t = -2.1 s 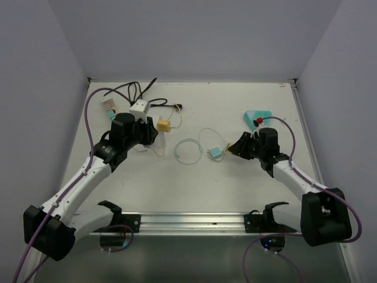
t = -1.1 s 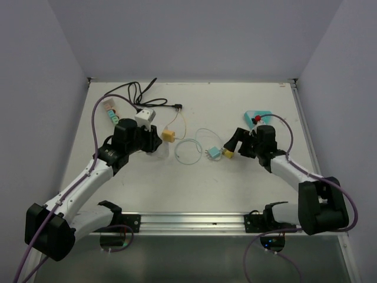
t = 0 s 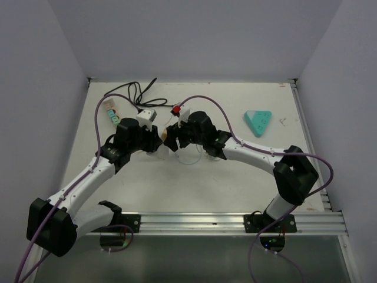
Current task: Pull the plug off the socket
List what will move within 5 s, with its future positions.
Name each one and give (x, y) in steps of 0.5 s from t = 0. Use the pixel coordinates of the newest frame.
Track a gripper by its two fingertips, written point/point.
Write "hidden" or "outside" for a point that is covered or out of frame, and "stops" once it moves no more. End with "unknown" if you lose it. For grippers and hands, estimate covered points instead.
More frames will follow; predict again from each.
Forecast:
white triangular socket: (159, 145) (156, 143) (143, 138) (155, 140) (171, 144) (173, 143) (172, 143) (173, 143) (176, 147) (177, 149) (179, 152)
orange-yellow charger: (167, 136) (168, 136) (178, 144) (194, 136) (205, 132) (205, 142) (206, 142) hidden hidden hidden hidden
thin yellow cable: (164, 134) (156, 145) (150, 143) (164, 140) (181, 147) (182, 147) (184, 147) stops
robot's left gripper: (156, 139)/(162, 141) (155, 139)/(161, 141) (138, 135)/(144, 136) (151, 134)/(156, 135) (166, 138)/(169, 141) (167, 137)/(170, 141) (166, 137)/(169, 140) (167, 138)/(170, 141) (172, 143)/(174, 146) (173, 145)/(175, 149) (174, 146)/(175, 151)
robot's right gripper: (165, 142)/(174, 135) (168, 140)/(172, 137) (178, 148)/(182, 145) (199, 135)/(204, 133) (203, 136)/(208, 136) (201, 140)/(213, 140) (207, 135)/(222, 133) (186, 153)/(196, 144) (182, 155)/(188, 145) (183, 160)/(184, 151) (184, 159)/(184, 154)

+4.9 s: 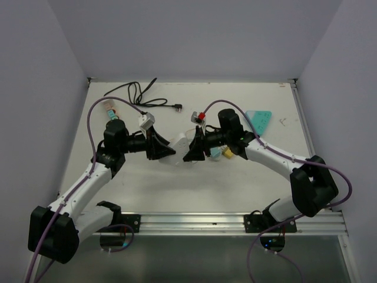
white triangular socket: (178, 151) (184, 159) (212, 132) (228, 112) (222, 102) (226, 100) (229, 109) (234, 114) stops
thin yellow cable: (186, 147) (188, 147) (190, 146) (196, 143) stops
robot's left gripper: (174, 146)/(175, 151) (167, 138)/(175, 148) (147, 129)/(163, 135) (130, 128)/(150, 130) (129, 129)/(149, 131) (129, 129)/(149, 130) (128, 129)/(148, 130) (127, 129)/(148, 130) (118, 134)/(139, 132) (115, 136)/(133, 130) (113, 132)/(126, 126)
robot's right gripper: (184, 159)/(184, 154) (186, 160)/(187, 156) (208, 133)/(211, 131) (230, 114)/(234, 116) (224, 101)/(226, 103) (230, 104)/(233, 107) (232, 108)/(236, 111) (235, 112)/(244, 122) (239, 115)/(253, 124) (231, 128)/(246, 132) (228, 129)/(241, 133)

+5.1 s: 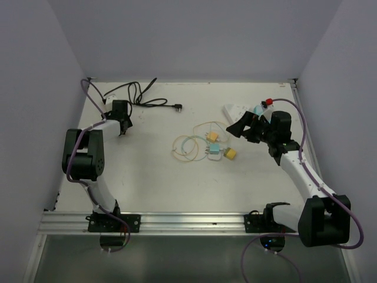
beige power strip: (115, 118) (118, 120) (143, 138) (159, 148) (159, 148) (159, 148) (159, 148) (159, 148) (160, 148) (158, 151) (157, 151)
white charger plug: (108, 102) (111, 104) (137, 122) hidden hidden (154, 131) (154, 131) (155, 131) (160, 133) (158, 135) (157, 135)
teal plug: hidden hidden hidden hidden hidden (157, 149) (157, 149) hidden (165, 147) (164, 150) (164, 151)
green plug: hidden hidden hidden hidden hidden (161, 158) hidden hidden hidden (168, 158) (169, 159)
black power cord: (142, 96) (143, 96) (159, 101) (172, 106) (172, 106) (172, 106) (172, 106) (172, 106) (171, 106) (169, 108) (168, 108)
robot's left gripper: (113, 129)/(124, 124) (117, 131)/(125, 127) (146, 153)/(154, 151) (155, 171)/(174, 168) (139, 134)/(158, 127) (122, 151)/(136, 141) (120, 146)/(133, 136) (123, 151)/(135, 142) (137, 163)/(148, 154) (138, 147)/(147, 137) (141, 139)/(148, 130)
robot's right gripper: (227, 129)/(241, 132) (227, 128)/(240, 132) (225, 129)/(238, 133) (216, 135)/(229, 136) (192, 157)/(207, 150) (166, 172)/(182, 160) (156, 171)/(170, 160) (161, 168)/(170, 162) (165, 167)/(173, 164) (165, 172)/(173, 168) (167, 172)/(173, 168)

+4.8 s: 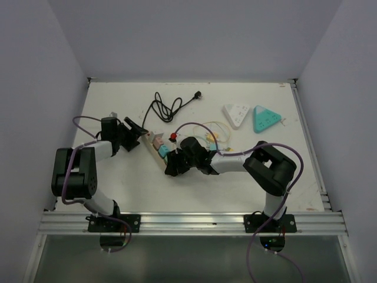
beige power strip: (157, 152) (157, 151) (157, 151) (155, 150) (151, 147) (151, 146) (151, 146) (150, 146) (154, 148) (160, 151) (161, 152)
teal plug: (163, 151) (164, 150) (166, 150) (165, 150) (160, 151) (161, 152) (160, 153) (159, 153) (162, 155) (169, 157) (169, 157)
green plug: (168, 159) (170, 158) (170, 158) (169, 159) (163, 161) (164, 162) (163, 163) (161, 163) (166, 166) (174, 167) (175, 167)
robot's left gripper: (139, 142)/(147, 131) (144, 138)/(151, 129) (148, 136)/(151, 132) (144, 128)/(147, 125) (144, 122)/(148, 120) (146, 119)/(151, 119) (146, 119)/(151, 119) (146, 119)/(151, 119) (143, 115)/(156, 116) (141, 120)/(155, 118) (142, 130)/(154, 124)
robot's right gripper: (166, 172)/(173, 168) (167, 172)/(174, 168) (167, 172)/(174, 168) (164, 173)/(176, 166) (166, 162)/(179, 152) (157, 138)/(172, 130) (155, 137)/(170, 130) (157, 136)/(165, 131) (158, 137)/(165, 132) (160, 139)/(168, 134) (160, 139)/(168, 134)

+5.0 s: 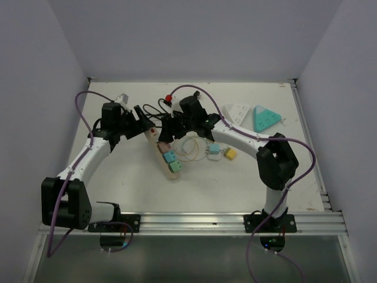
beige power strip: (161, 152) (161, 152) (160, 152) (161, 149) (159, 142) (159, 137) (140, 129) (131, 127) (139, 129) (142, 130) (144, 130)
white charger plug: (163, 136) (163, 136) (163, 135) (165, 134) (165, 126) (166, 122) (181, 113) (189, 123) (194, 145) (196, 153) (196, 153)
pink plug: (164, 147) (164, 147) (164, 146) (166, 144) (166, 137) (168, 134) (148, 127) (139, 126) (147, 128) (151, 129) (152, 130)
teal plug: (169, 157) (169, 157) (168, 157) (170, 156) (170, 148) (171, 145) (151, 138) (142, 136) (150, 138) (153, 139) (155, 141)
green plug: (175, 167) (175, 167) (173, 167) (174, 166) (173, 159) (173, 156) (153, 148) (144, 145) (152, 148) (155, 149) (157, 150)
black power cord: (167, 109) (167, 109) (167, 109) (167, 109) (166, 109) (166, 108) (154, 114) (137, 118) stops
robot's left gripper: (143, 131)/(155, 125) (152, 135)/(159, 130) (151, 132)/(155, 130) (153, 129)/(158, 128) (152, 118)/(158, 117) (154, 112)/(159, 112) (126, 105)/(133, 104) (123, 108)/(130, 107) (136, 109)/(142, 109) (137, 109)/(143, 109) (140, 110)/(146, 110)
robot's right gripper: (160, 139)/(168, 134) (160, 140)/(167, 134) (160, 139)/(168, 134) (164, 137)/(173, 133) (165, 129)/(174, 125) (168, 125)/(176, 121) (185, 117)/(193, 114) (189, 125)/(198, 121) (188, 149)/(197, 145) (185, 155)/(199, 147) (164, 133)/(177, 123)

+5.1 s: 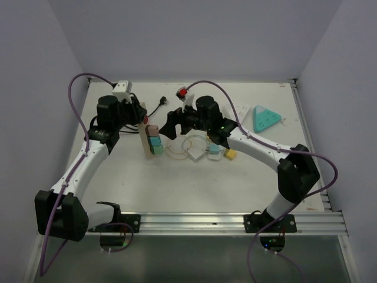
beige power strip: (144, 130) (149, 131) (150, 133) (152, 135) (153, 137) (155, 138) (157, 138) (161, 135) (162, 132) (134, 131) (141, 122)
pink plug: (153, 130) (157, 131) (158, 133) (159, 135) (160, 137) (161, 138) (164, 138) (167, 136) (172, 132) (184, 123) (190, 136)
teal plug: (155, 141) (159, 142) (160, 143) (162, 145) (163, 147) (164, 149) (166, 148) (170, 146) (172, 143) (144, 138) (152, 131)
green plug: (157, 150) (161, 151) (163, 152) (164, 155) (165, 157) (166, 158) (169, 157) (173, 156) (175, 152) (147, 147) (154, 140)
black power cord: (137, 118) (138, 116) (138, 116) (138, 116) (139, 115) (139, 115) (140, 114) (141, 113) (142, 112) (139, 116) (137, 117)
robot's left gripper: (141, 110)/(146, 110) (145, 111)/(150, 111) (146, 112)/(151, 112) (147, 114)/(152, 114) (142, 121)/(157, 119) (150, 131)/(159, 129) (153, 130)/(158, 129) (155, 125)/(161, 124) (159, 119)/(165, 119) (127, 121)/(134, 120) (137, 112)/(144, 112)
robot's right gripper: (160, 131)/(173, 121) (150, 140)/(163, 131) (151, 136)/(162, 129) (154, 137)/(158, 134) (156, 139)/(159, 137) (156, 141)/(160, 138) (157, 141)/(161, 139) (162, 138)/(166, 136) (167, 134)/(171, 131) (181, 127)/(185, 124) (188, 140)/(192, 138)

